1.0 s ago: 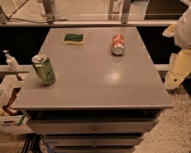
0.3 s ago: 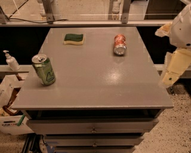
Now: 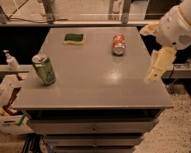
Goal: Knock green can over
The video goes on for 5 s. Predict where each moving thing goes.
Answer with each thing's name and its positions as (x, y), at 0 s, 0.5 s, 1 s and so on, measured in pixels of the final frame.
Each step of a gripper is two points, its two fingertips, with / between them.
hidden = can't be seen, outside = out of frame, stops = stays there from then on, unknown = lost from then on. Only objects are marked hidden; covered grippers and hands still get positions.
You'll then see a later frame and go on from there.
robot gripper: (147, 82)/(140, 33) (144, 82)/(137, 33) (143, 82)/(136, 33) (130, 79)/(124, 33) (115, 76)/(110, 34) (102, 75)/(96, 36) (97, 76)/(90, 37) (82, 79)/(73, 41) (70, 82)/(58, 48) (60, 84)/(47, 51) (52, 83)/(44, 55)

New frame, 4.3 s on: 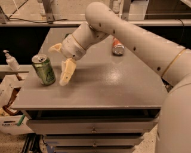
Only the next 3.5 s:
green soda can: (44, 70) (44, 70) (44, 70) (45, 69) (48, 67) (64, 62) (76, 60) (84, 60)
robot gripper: (62, 85)/(49, 50) (55, 83)/(45, 54) (47, 82)/(42, 57) (43, 79)/(41, 59) (46, 75)/(45, 58) (63, 71)/(61, 54) (75, 70)/(73, 54) (86, 69)/(83, 54)

